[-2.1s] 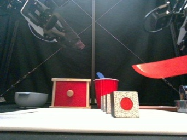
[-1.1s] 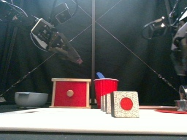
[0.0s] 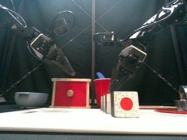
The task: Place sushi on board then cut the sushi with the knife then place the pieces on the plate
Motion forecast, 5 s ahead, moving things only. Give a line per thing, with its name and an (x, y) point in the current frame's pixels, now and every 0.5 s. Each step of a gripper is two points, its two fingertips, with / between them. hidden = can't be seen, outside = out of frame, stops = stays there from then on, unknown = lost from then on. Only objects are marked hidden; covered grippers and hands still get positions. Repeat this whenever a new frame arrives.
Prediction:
sushi piece with green dot: (108, 103) (108, 103) (108, 103) (126, 88) hidden hidden hidden hidden hidden hidden hidden
sushi piece with red dot: (111, 103) (111, 103) (111, 103) (111, 103) (111, 103) (111, 103) (111, 103) (111, 103) (111, 103) (119, 95) (132, 92)
robot's left gripper: (75, 72)/(73, 70) (74, 74)/(71, 72) (74, 74)/(71, 72) (74, 74)/(71, 72) (74, 74)/(71, 72) (74, 74)/(71, 72) (74, 74)/(71, 72) (74, 75)/(71, 72) (73, 75)/(70, 73) stops
robot's right gripper: (111, 87)/(109, 88) (105, 89)/(105, 90) (106, 98)/(106, 98) (124, 82)/(125, 83) (130, 98)/(133, 99) (128, 94)/(130, 95) (119, 78)/(117, 81) (113, 83)/(110, 86) (110, 95)/(108, 96) (117, 92)/(115, 93) (134, 83)/(135, 84)

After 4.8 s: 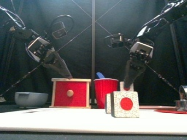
sushi piece with red dot: (127, 88) (137, 95) (145, 102) (146, 103) stops
sushi piece with green dot: (116, 104) (116, 104) (116, 104) (116, 104) (116, 104) (116, 104) (118, 102) (129, 95) (151, 88) (158, 98) (161, 103)
robot's right gripper: (126, 83)/(126, 84) (141, 92)/(142, 92) (140, 97)/(143, 97) (129, 78)/(127, 80) (119, 79)/(114, 82) (117, 83)/(113, 86) (119, 96)/(114, 96) (130, 84)/(128, 85) (153, 87)/(153, 87) (155, 97)/(158, 97) (136, 68)/(135, 73)

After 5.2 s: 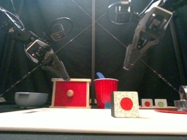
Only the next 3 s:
sushi piece with red dot: (125, 104) (125, 104) (125, 104) (127, 100) (133, 99) (141, 100) (146, 101)
robot's right gripper: (130, 57)/(124, 66) (120, 71)/(113, 80) (123, 82)/(116, 90) (122, 94)/(117, 97) (134, 76)/(134, 78) (142, 94)/(144, 94) (141, 100)/(145, 99)

